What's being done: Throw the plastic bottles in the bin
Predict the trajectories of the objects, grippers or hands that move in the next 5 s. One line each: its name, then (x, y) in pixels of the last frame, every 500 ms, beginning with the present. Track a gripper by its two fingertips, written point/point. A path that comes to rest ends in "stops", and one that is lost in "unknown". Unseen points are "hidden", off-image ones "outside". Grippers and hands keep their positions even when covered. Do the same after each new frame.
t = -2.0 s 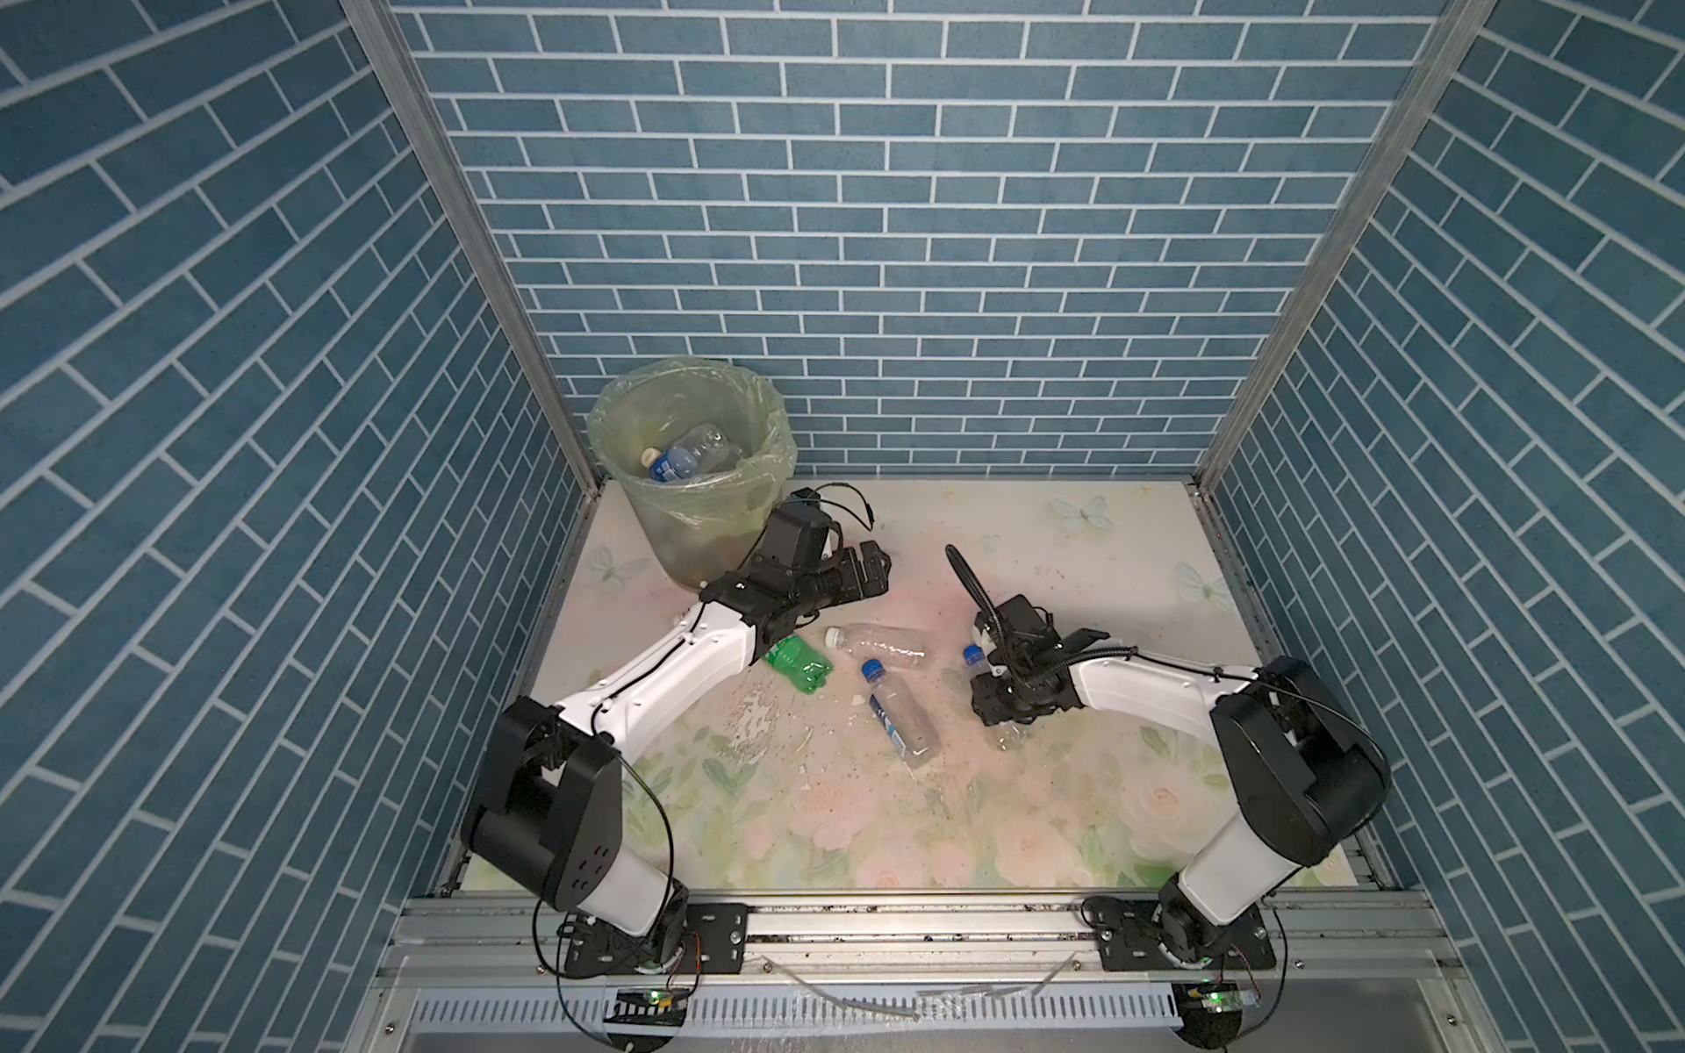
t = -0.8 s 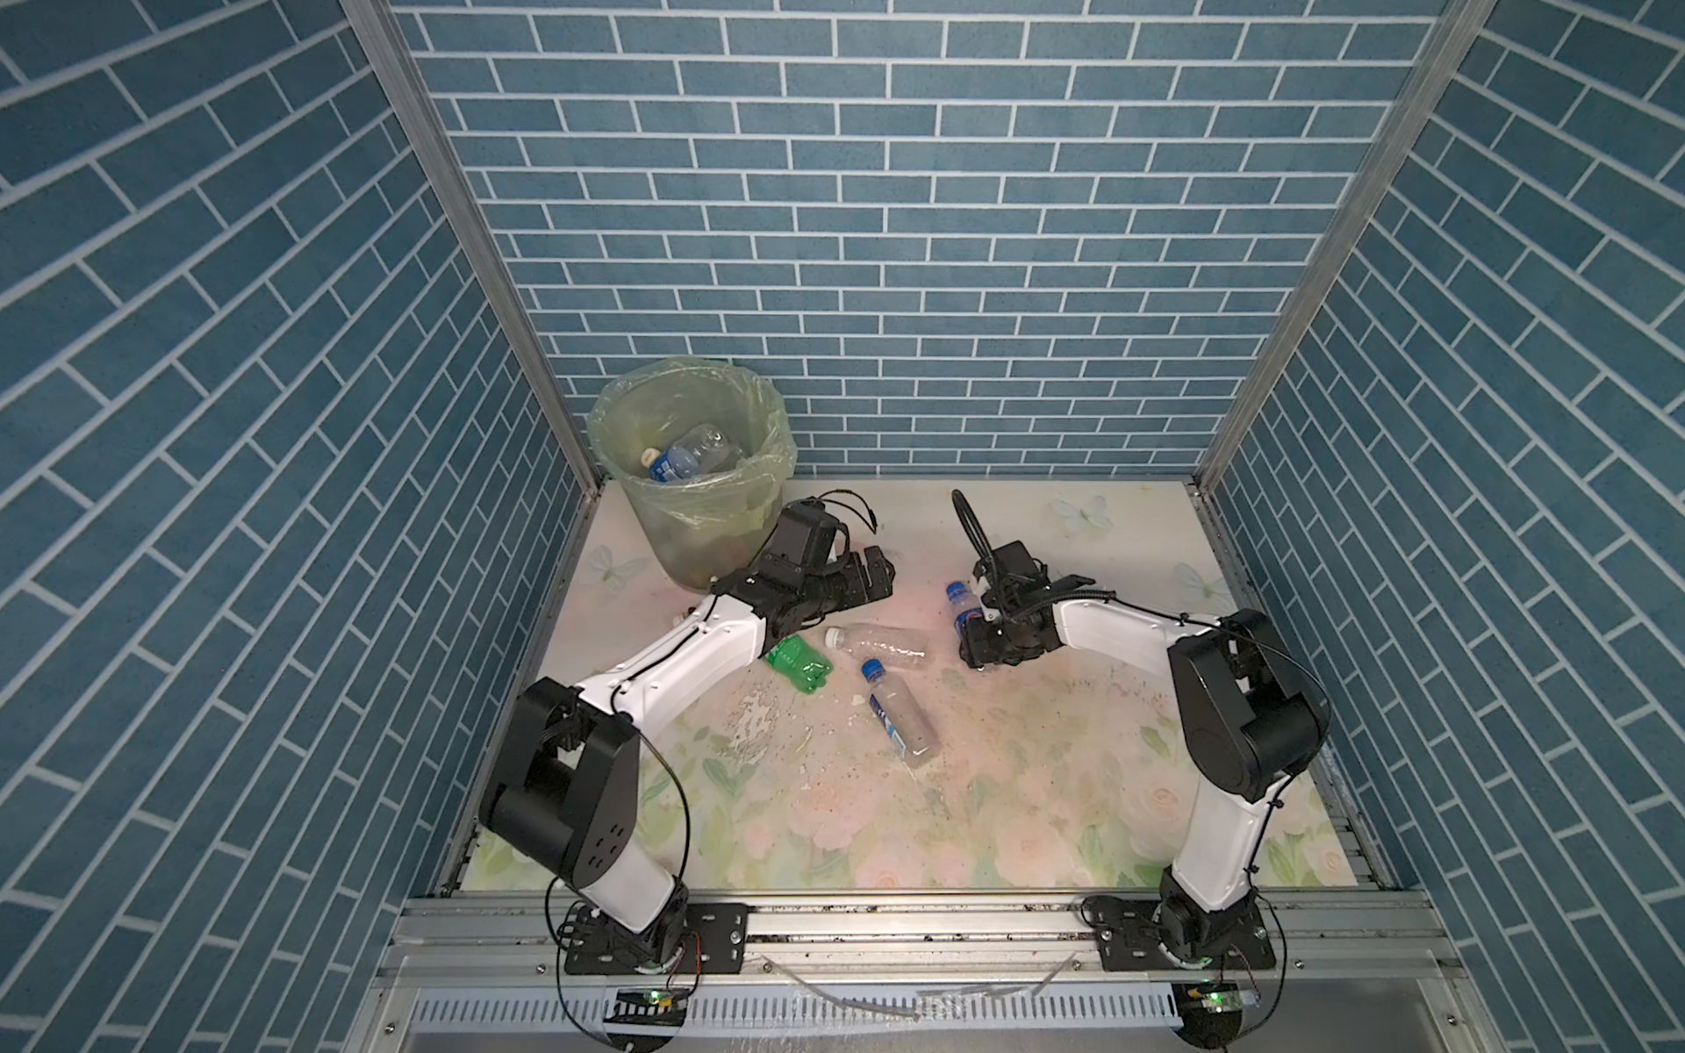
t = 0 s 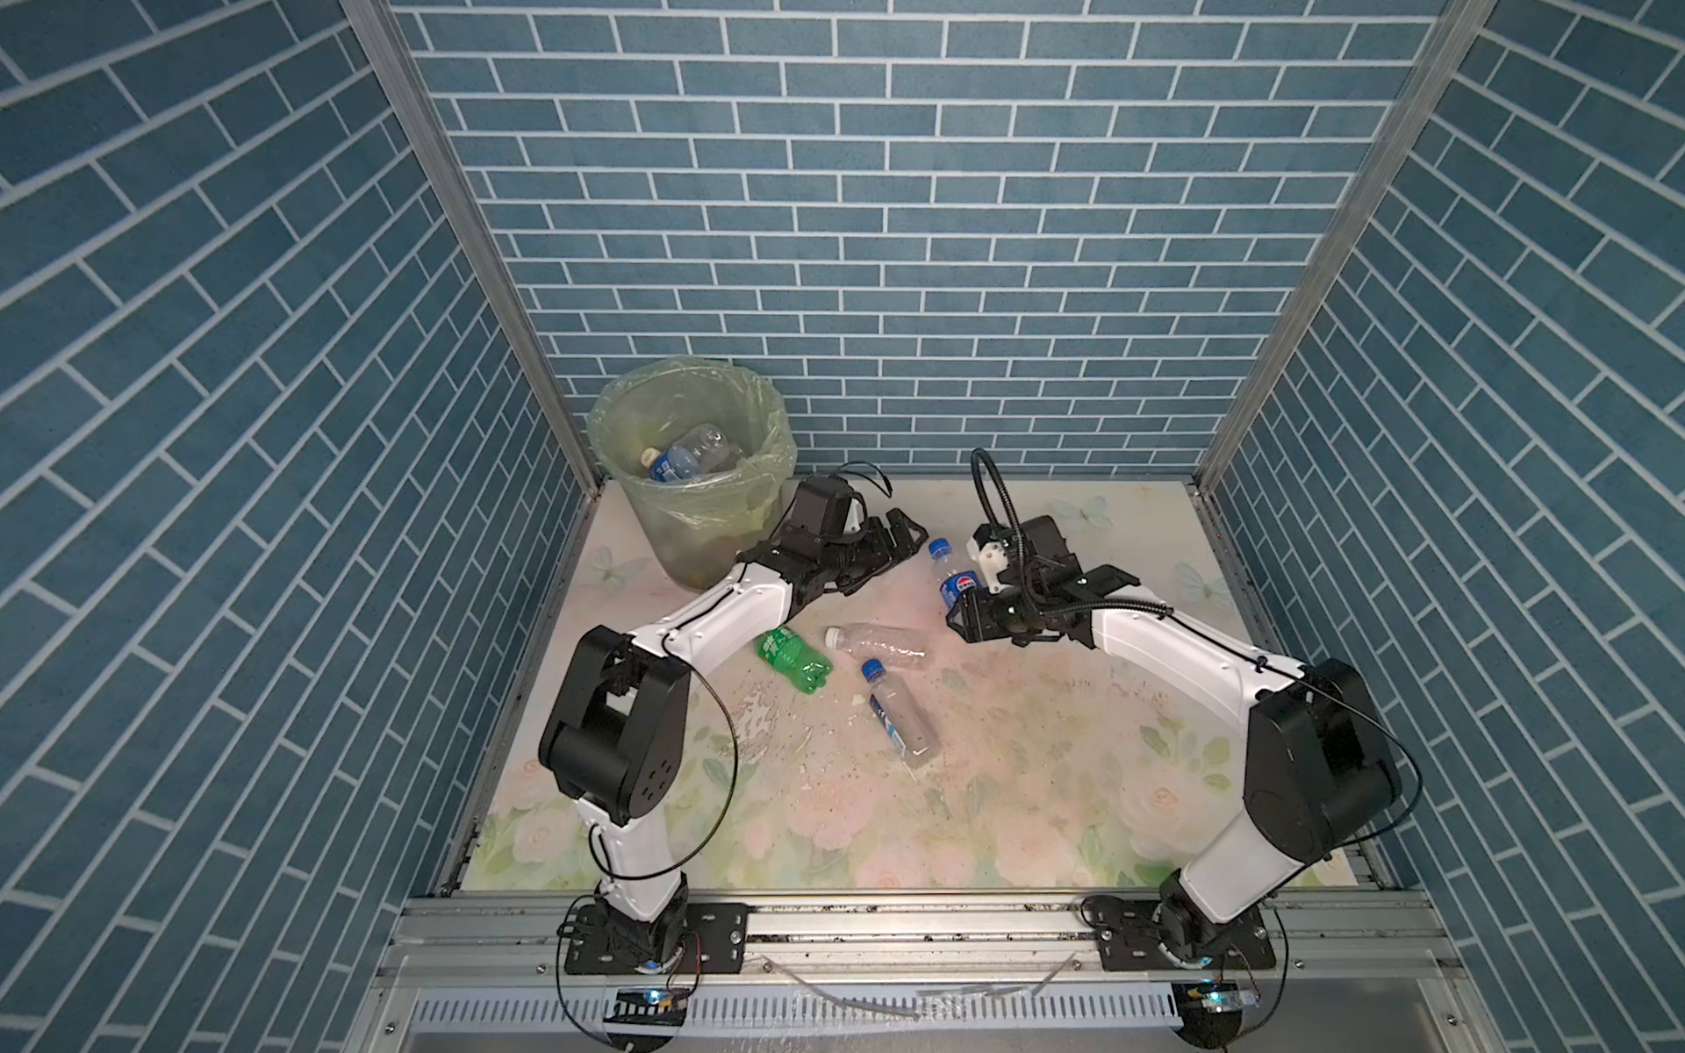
Pepsi bottle with blue label: (958, 587) (947, 583) (937, 579) (928, 578) (916, 577) (853, 497) (724, 361) (704, 423) (682, 458) stops
robot's left gripper: (881, 563)/(926, 534) (897, 557)/(936, 530) (914, 545)/(931, 532) (915, 541)/(928, 530) (902, 536)/(918, 527) (837, 444)/(855, 435) (657, 261)/(684, 252) (621, 317)/(669, 303) (678, 363)/(753, 347) (766, 440)/(830, 426) (803, 527)/(862, 512)
robot's right gripper: (949, 621)/(983, 615) (930, 612)/(963, 605) (925, 614)/(956, 607) (924, 614)/(956, 607) (921, 591)/(964, 579) (916, 562)/(966, 546) (893, 513)/(943, 492) (886, 522)/(935, 503) (885, 523)/(935, 503) (890, 551)/(940, 532) (910, 617)/(955, 601)

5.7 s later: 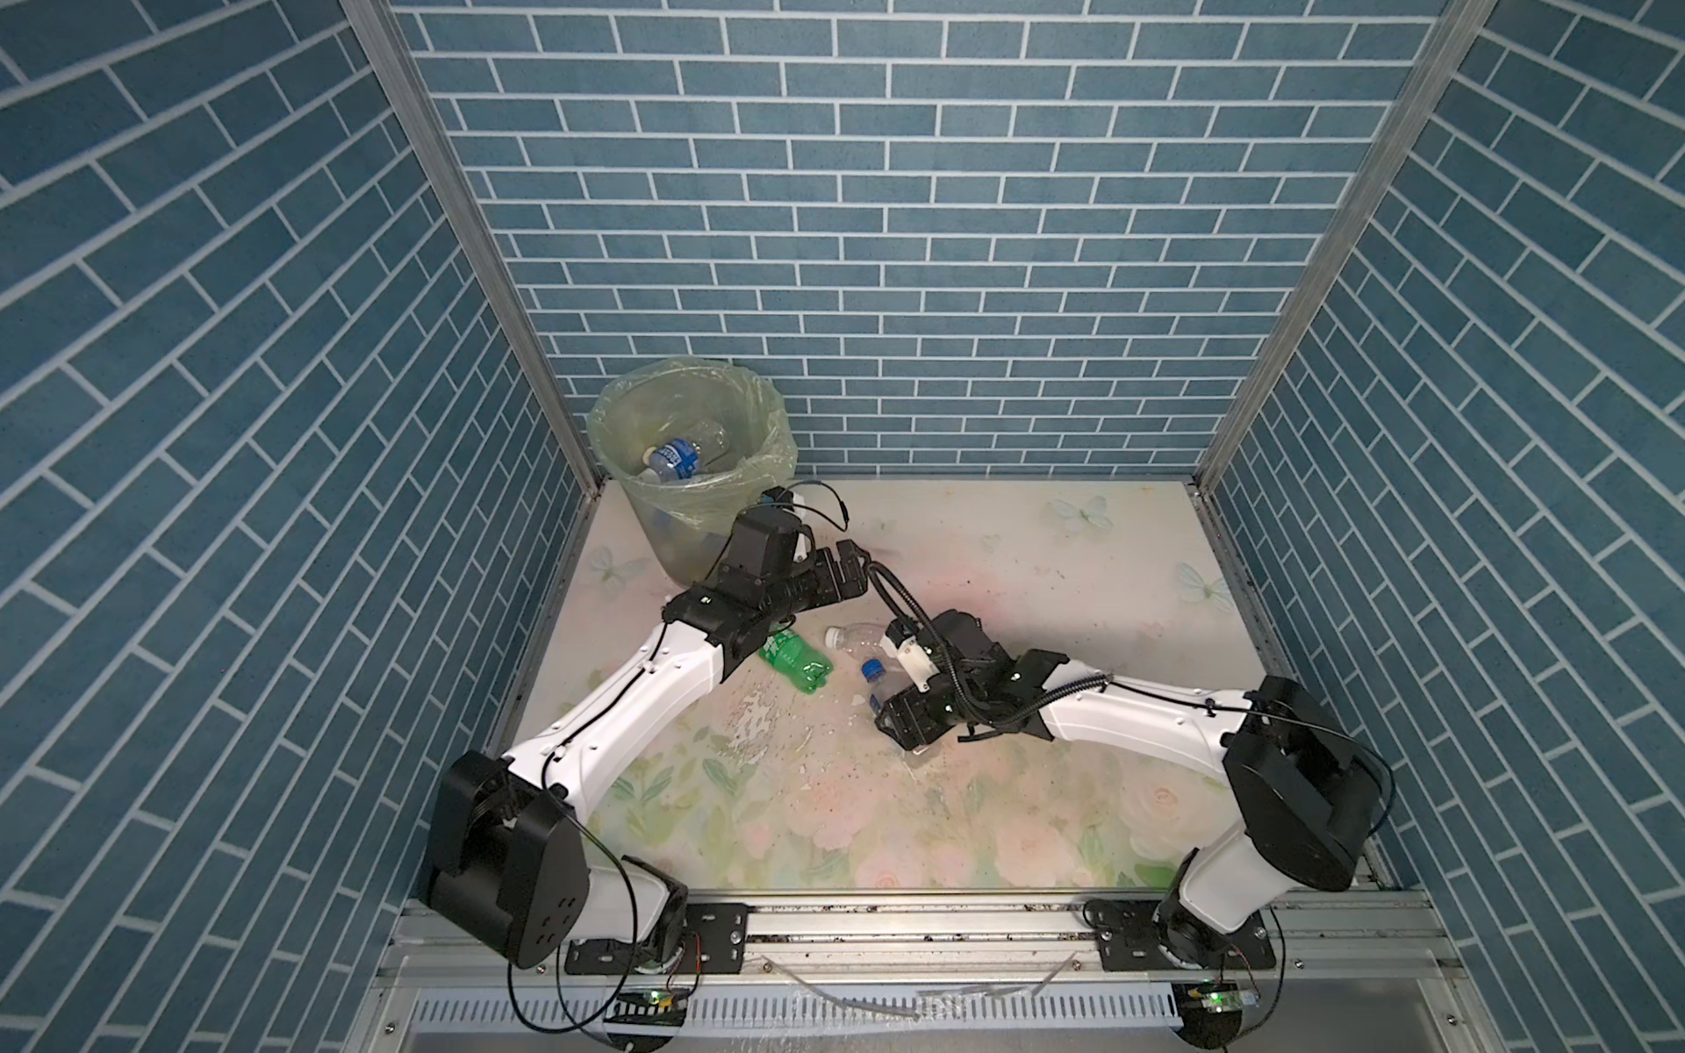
water bottle with blue cap: (898, 713) (898, 711) (927, 700) (958, 673) (982, 642) (966, 579) (956, 569) (953, 569) (953, 569) (956, 569) (935, 564)
robot's left gripper: (811, 574)/(869, 559) (806, 587)/(864, 570) (807, 589)/(864, 570) (824, 591)/(877, 569) (882, 566)/(929, 540) (920, 541)/(959, 519) (932, 536)/(960, 520) (943, 529)/(957, 520) (944, 529)/(960, 520) (949, 525)/(963, 517) (937, 533)/(952, 526)
robot's right gripper: (880, 722)/(918, 698) (897, 731)/(929, 713) (924, 723)/(950, 712) (976, 698)/(1001, 693) (978, 661)/(1003, 658) (965, 599)/(989, 596) (954, 588)/(975, 585) (949, 587)/(971, 584) (949, 587)/(972, 584) (950, 587)/(972, 584) (944, 575)/(984, 569)

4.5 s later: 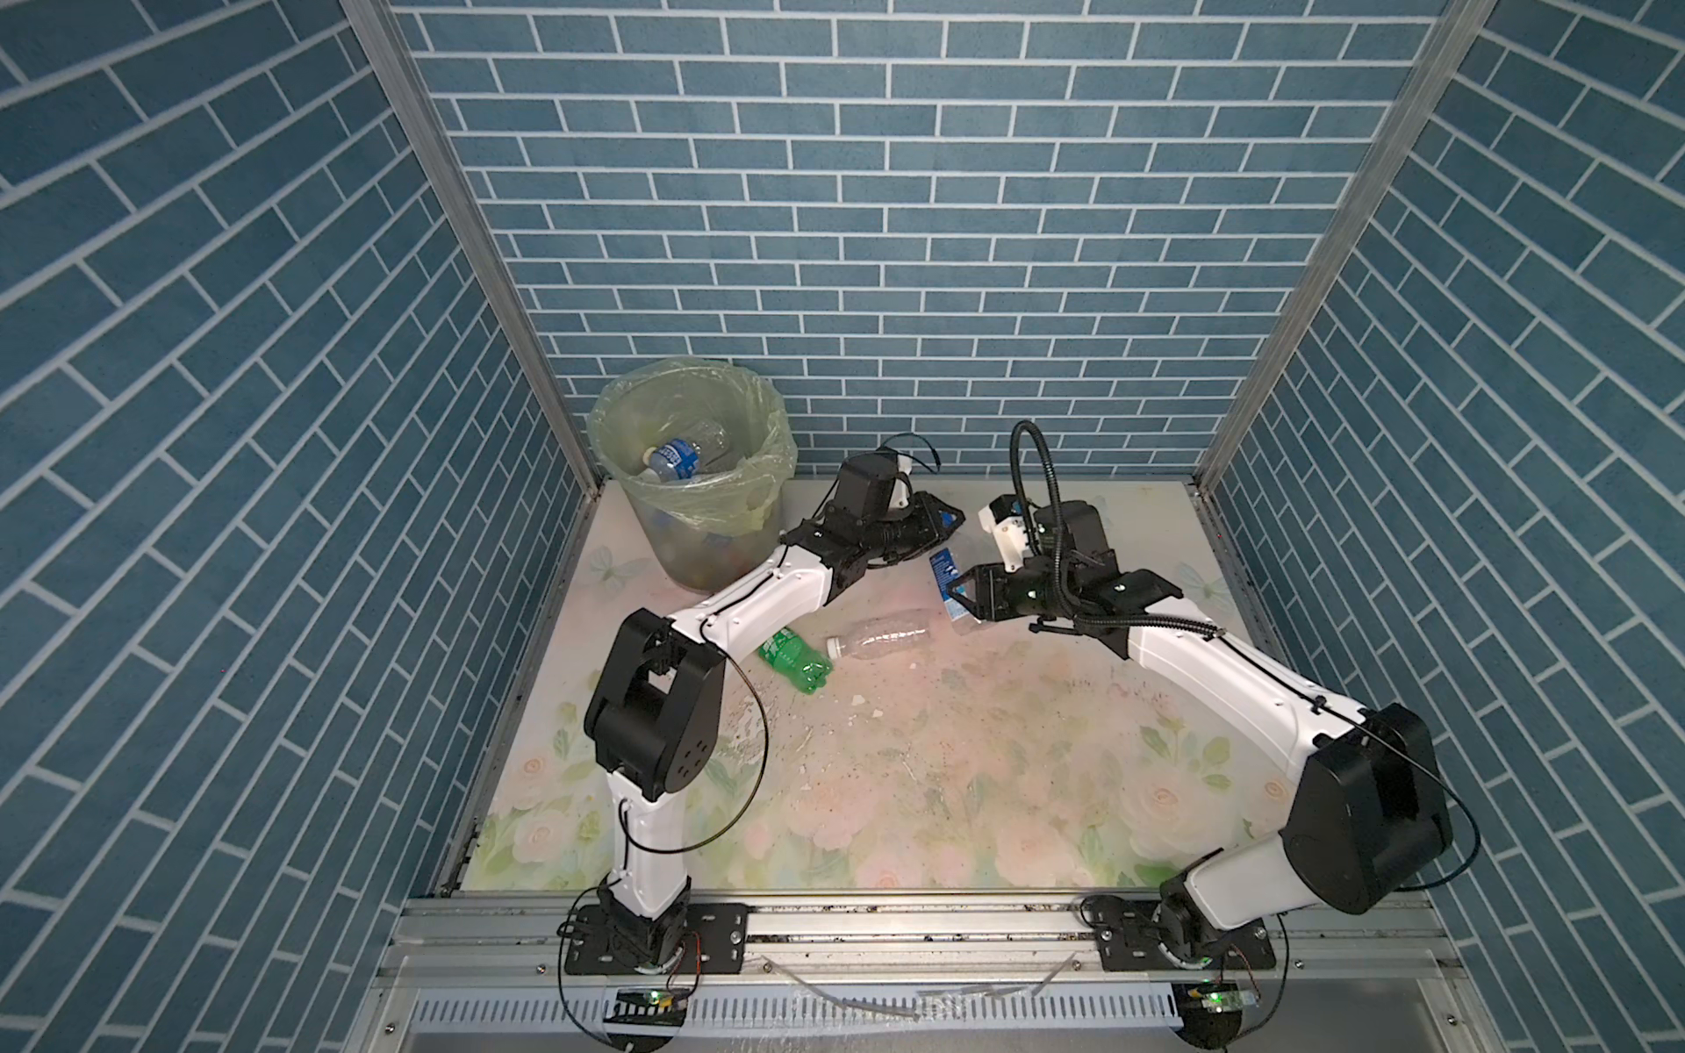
water bottle with blue cap: (956, 569) (935, 564) (876, 509) (765, 391) (705, 377) (709, 429) (712, 446) (706, 442) (714, 446) stops
robot's left gripper: (949, 525)/(963, 517) (937, 533)/(952, 526) (870, 457)/(887, 450) (728, 302)/(750, 294) (630, 251)/(655, 242) (664, 399)/(720, 367) (668, 327)/(734, 297) (656, 343)/(705, 304) (684, 368)/(716, 324) (741, 389)/(774, 349) (728, 341)/(770, 301)
robot's right gripper: (950, 587)/(972, 584) (944, 575)/(984, 569) (939, 552)/(988, 540) (893, 519)/(941, 497) (884, 509)/(932, 485) (873, 520)/(920, 495) (873, 529)/(921, 506) (874, 537)/(922, 513) (878, 546)/(926, 524) (878, 545)/(926, 523) (891, 555)/(940, 534)

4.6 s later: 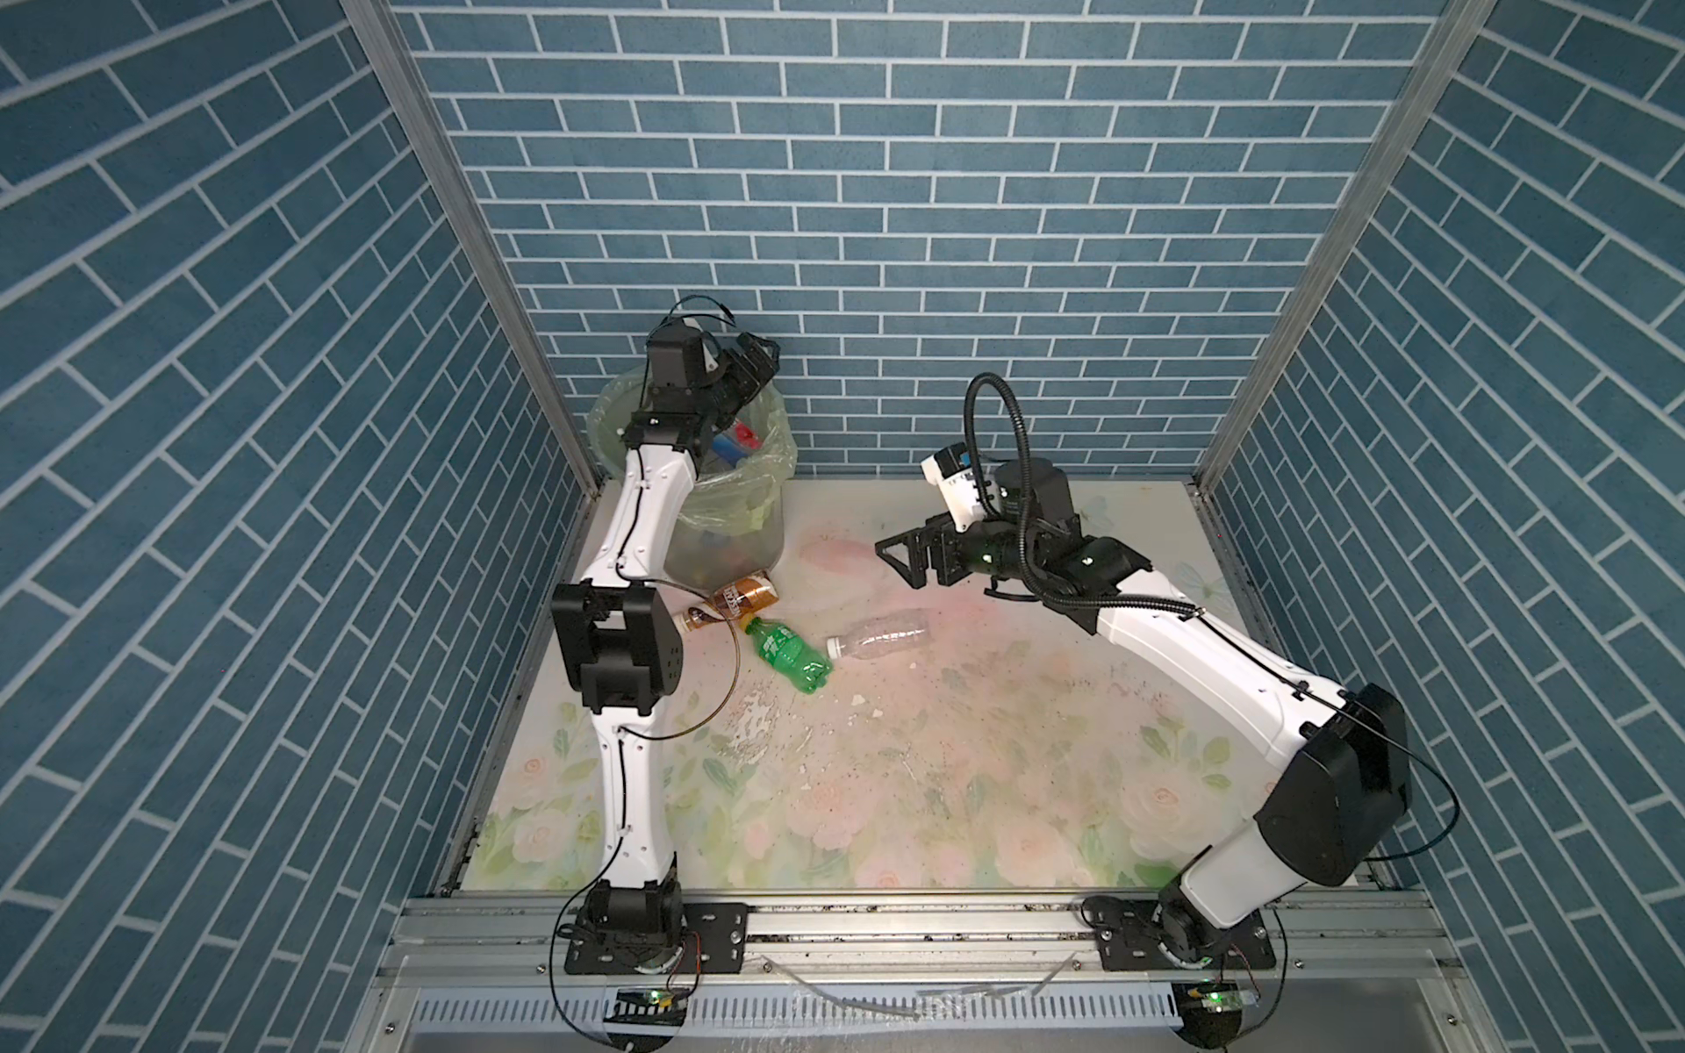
clear bottle with white cap: (879, 637) (879, 637) (879, 637) (879, 637) (873, 637) (867, 637) (865, 637) (865, 634) (874, 625) (892, 607) (911, 590)
robot's left gripper: (741, 385)/(775, 345) (741, 345)/(784, 307) (855, 494)/(904, 471) (819, 574)/(870, 552) (808, 612)/(858, 588) (804, 615)/(854, 591) (793, 628)/(844, 602) (794, 632)/(845, 605) (800, 635)/(849, 606) (816, 621)/(863, 590) (855, 569)/(896, 536)
robot's right gripper: (878, 547)/(926, 525) (896, 559)/(945, 538) (908, 583)/(955, 567) (895, 628)/(938, 620) (871, 642)/(912, 630) (889, 645)/(934, 620) (867, 656)/(903, 625) (865, 661)/(891, 636) (883, 663)/(899, 649) (916, 654)/(933, 644) (920, 622)/(938, 611)

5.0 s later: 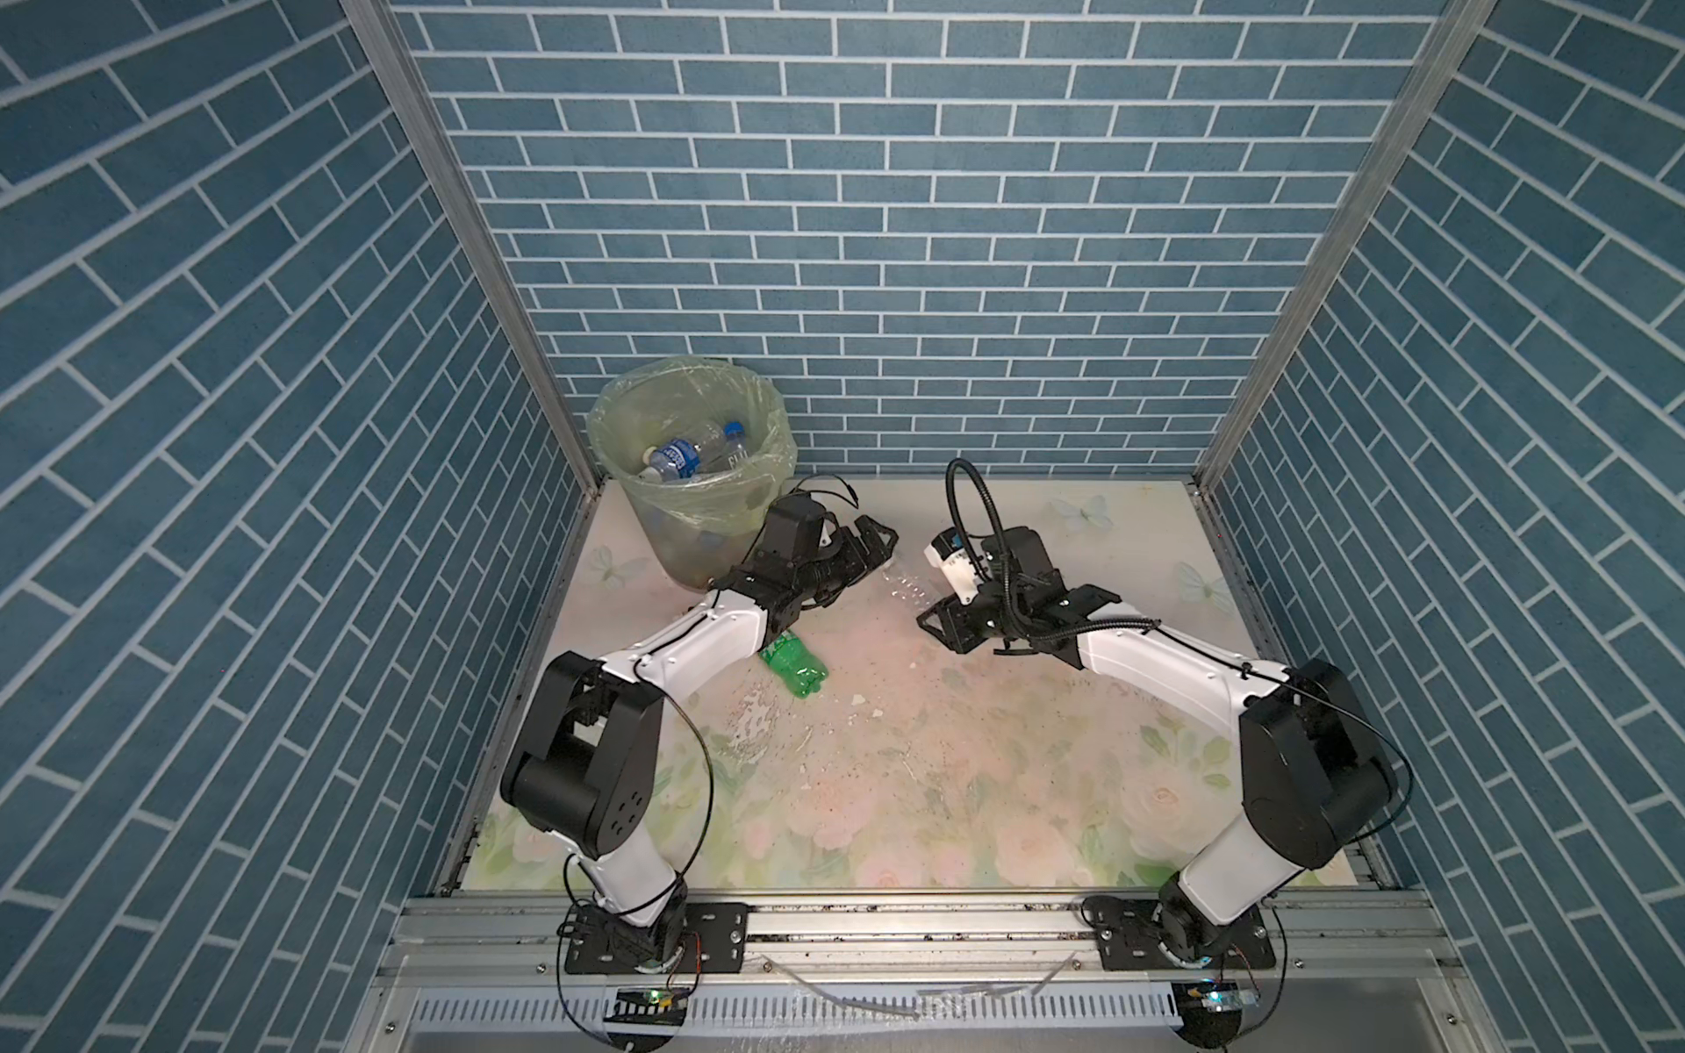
clear bottle with white cap: (911, 590) (913, 585) (910, 569) (853, 479) (736, 369) (677, 337) hidden hidden (711, 463) stops
robot's left gripper: (854, 569)/(896, 536) (888, 556)/(904, 543) (891, 530)/(907, 522) (834, 421)/(856, 417) (661, 264)/(693, 262) (604, 305)/(681, 287) (671, 311)/(755, 299) (749, 510)/(809, 490) (718, 614)/(765, 575) (700, 662)/(736, 612) (706, 674)/(736, 621)
robot's right gripper: (920, 622)/(938, 611) (920, 621)/(937, 611) (913, 613)/(949, 591) (908, 573)/(956, 542) (905, 557)/(954, 526) (899, 560)/(946, 531) (895, 552)/(943, 526) (868, 601)/(913, 576) (806, 681)/(848, 650) (782, 677)/(816, 652) (782, 684)/(806, 665)

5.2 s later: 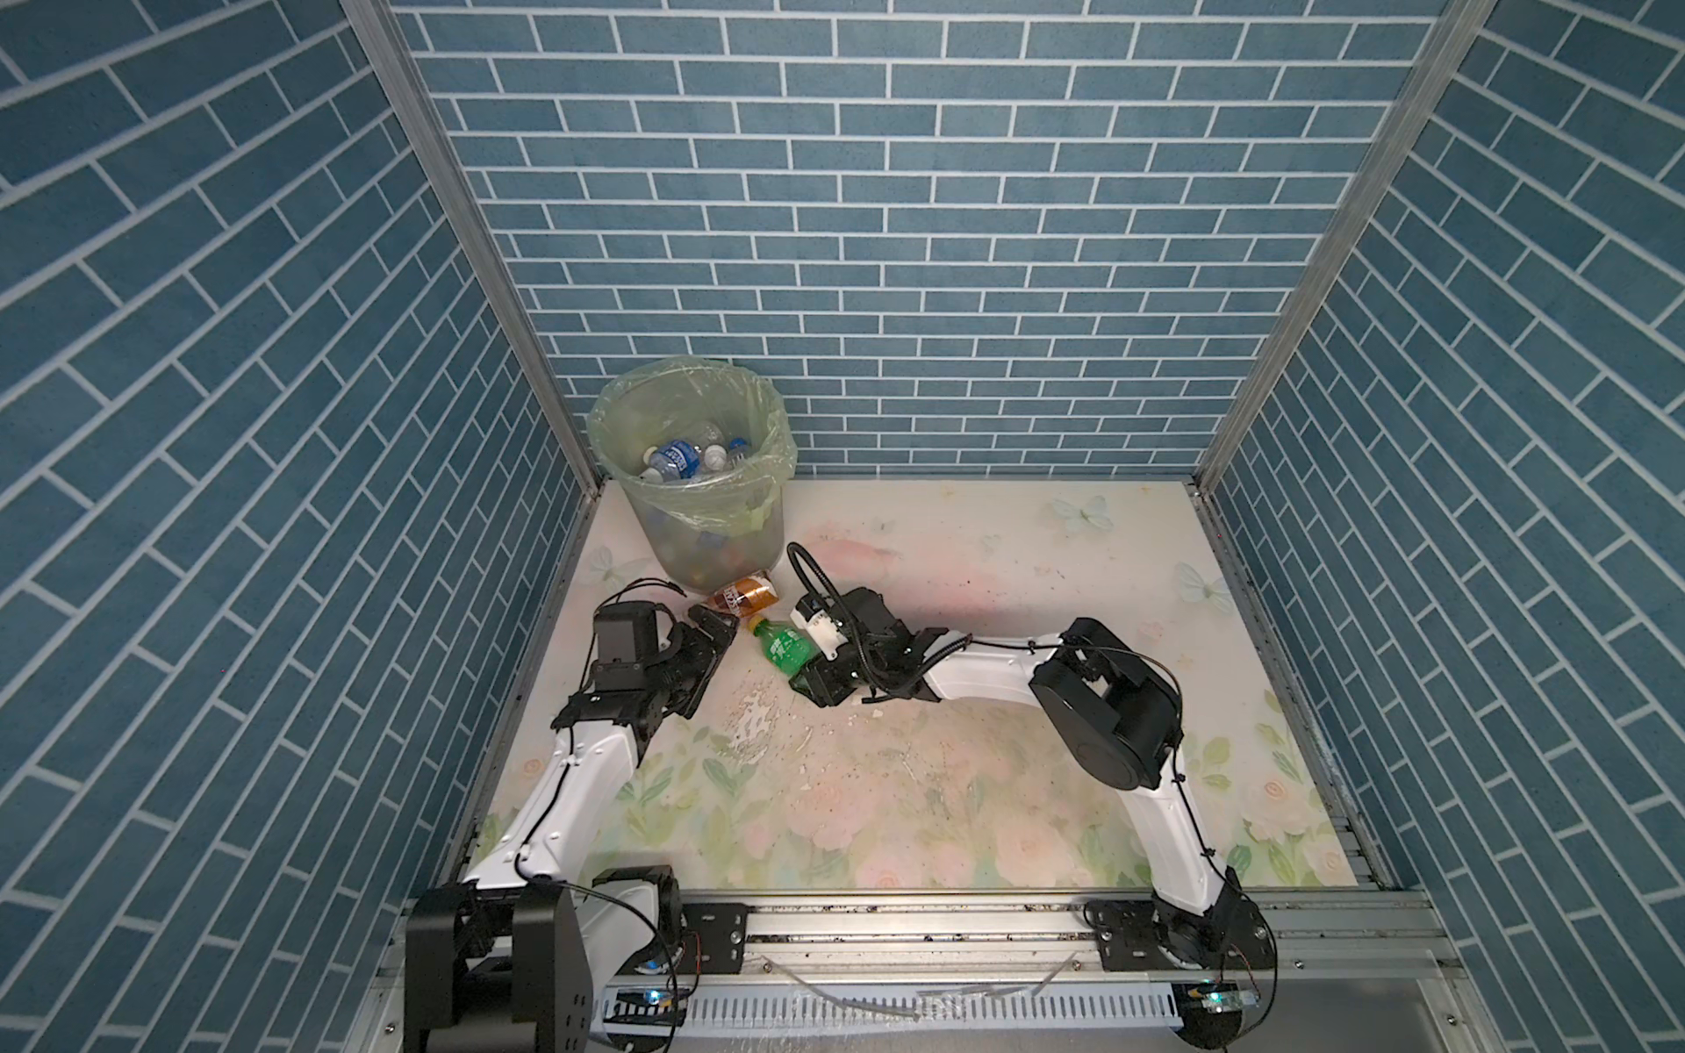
green soda bottle: (792, 653) (835, 616) (837, 601) (836, 594) (837, 592) (837, 595) (827, 578) (811, 534) (732, 400) (682, 316) hidden
robot's left gripper: (709, 673)/(737, 620) (751, 658)/(781, 608) (786, 619)/(818, 573) (800, 598)/(831, 555) (813, 559)/(824, 544) (813, 557)/(824, 544) (805, 539)/(819, 527) (779, 470)/(797, 462) (688, 311)/(717, 307) (616, 204)/(651, 201) (624, 195)/(658, 193)
robot's right gripper: (793, 683)/(817, 664) (834, 650)/(861, 634) (835, 634)/(863, 617) (834, 630)/(861, 612) (836, 633)/(863, 615) (835, 636)/(866, 614) (831, 623)/(878, 587) (838, 608)/(887, 570) (841, 602)/(892, 563) (839, 585)/(891, 544) (835, 504)/(893, 456)

